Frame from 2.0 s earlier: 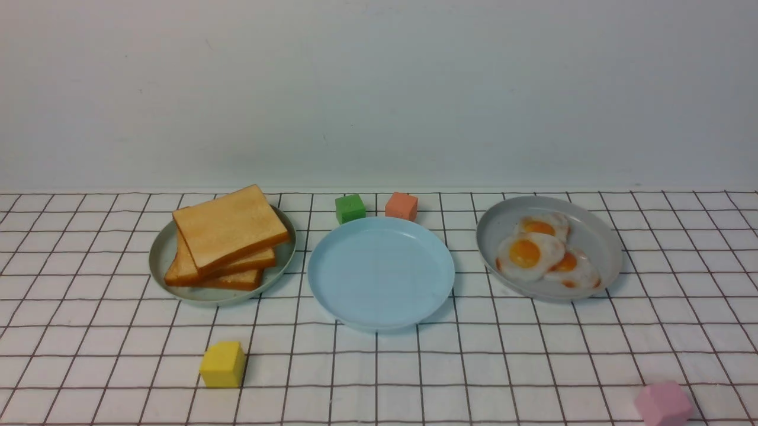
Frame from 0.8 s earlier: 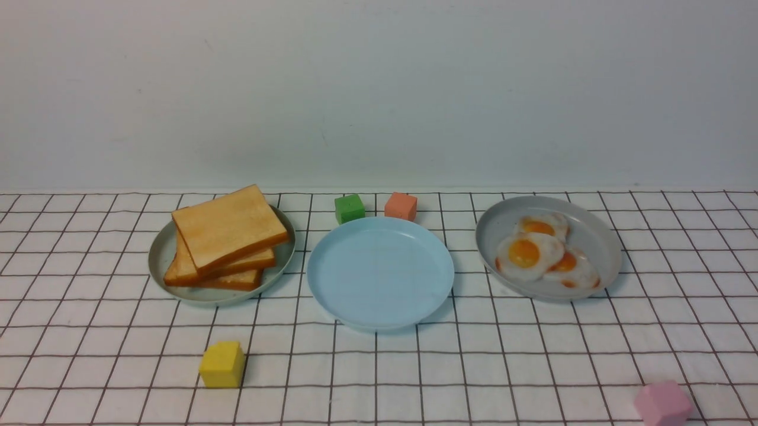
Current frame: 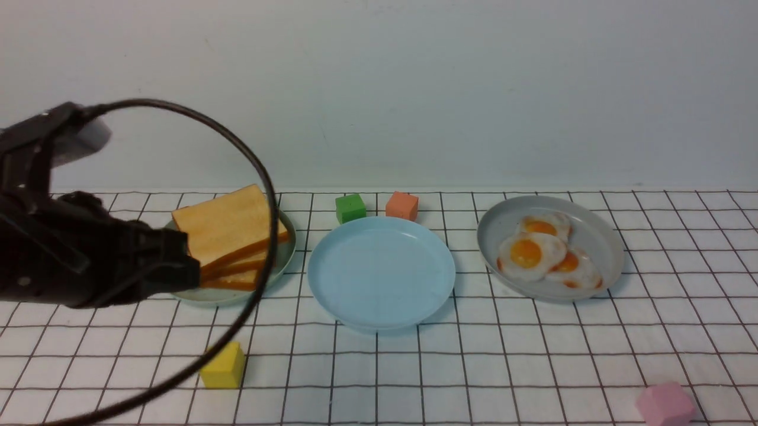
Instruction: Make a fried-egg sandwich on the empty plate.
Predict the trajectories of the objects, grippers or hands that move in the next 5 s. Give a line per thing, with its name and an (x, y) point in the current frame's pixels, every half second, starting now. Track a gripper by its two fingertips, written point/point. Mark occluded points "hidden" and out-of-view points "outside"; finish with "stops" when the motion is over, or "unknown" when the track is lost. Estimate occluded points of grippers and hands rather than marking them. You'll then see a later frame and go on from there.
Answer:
toast slice: (231, 227) (231, 227) (231, 227) (231, 227) (240, 229) (328, 228) (378, 273) stops
robot's left gripper: (193, 274)/(193, 274) (248, 258)/(248, 258) (226, 236)/(244, 246) (227, 248)/(248, 263) (227, 244)/(232, 248) (363, 256)/(366, 260) (382, 283)/(389, 294) (369, 210)/(410, 242) (196, 238)/(196, 238) outside (84, 311)/(84, 311)
robot's right gripper: outside outside outside outside outside outside outside (724, 335)/(730, 331) (621, 255)/(629, 254) (548, 230)/(583, 237) (534, 242)/(568, 250)

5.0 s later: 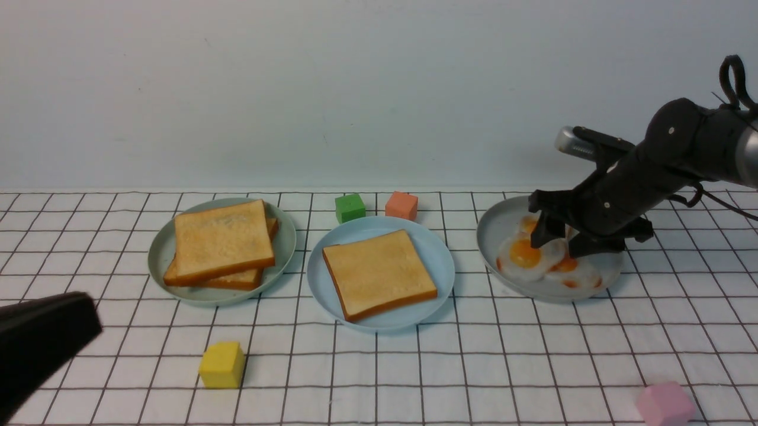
fried egg: (529, 254) (528, 254) (527, 253) (527, 254) (528, 251) (538, 243) (457, 236) (378, 249) (369, 264) (377, 272) (377, 272)
robot's left gripper: (84, 311)/(84, 311) (165, 310)/(165, 310) (169, 314)/(169, 314) (169, 314)/(169, 314) (169, 314)/(169, 314) (169, 314)/(169, 314) (167, 312)/(167, 312) (164, 310)/(164, 310) (164, 310)/(164, 310) (166, 326)/(166, 326) (271, 362)/(271, 362)
robot's right gripper: (534, 242)/(568, 250) (531, 248)/(565, 256) (533, 228)/(566, 235) (529, 238)/(561, 245) (538, 239)/(553, 242) (551, 216)/(555, 217) (520, 167)/(524, 169) (394, 217)/(397, 219) (384, 228)/(394, 236) (452, 206)/(476, 214) (631, 184)/(632, 184)

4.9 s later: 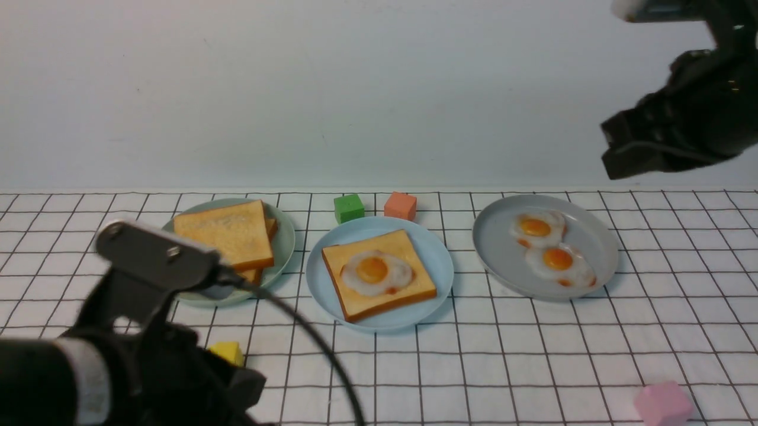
toast slice: (223, 241) (223, 241) (223, 241) (222, 241) (211, 244) (307, 221) (365, 276) (371, 271) (378, 266) (382, 262) (383, 262)
robot's left gripper: (246, 390)/(246, 390) (239, 290)/(239, 290) (222, 250)/(237, 262) (226, 254)/(244, 276) (224, 257)/(230, 263) (319, 226)/(324, 233) (373, 292)/(376, 299) (383, 277)/(387, 282) (394, 289)/(398, 294) (396, 275)/(408, 294) (374, 231)/(400, 257)
robot's right gripper: (608, 165)/(609, 165) outside outside outside outside outside outside outside outside stops

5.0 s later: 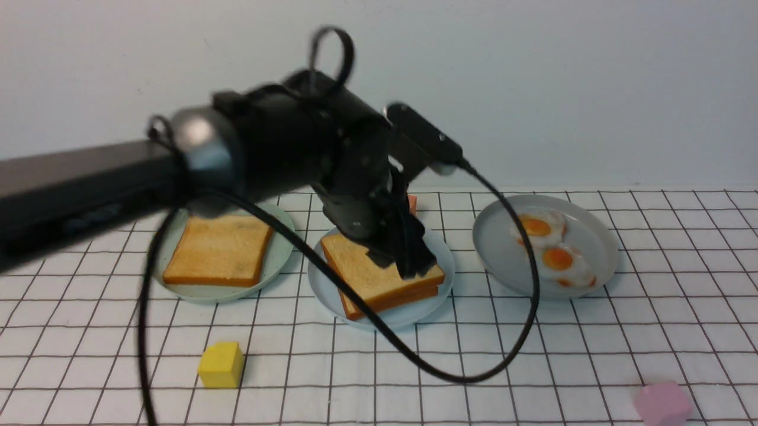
robot's left gripper: (374, 231)/(400, 257) (222, 199)/(222, 199) (71, 424)/(71, 424) outside outside outside outside outside outside stops

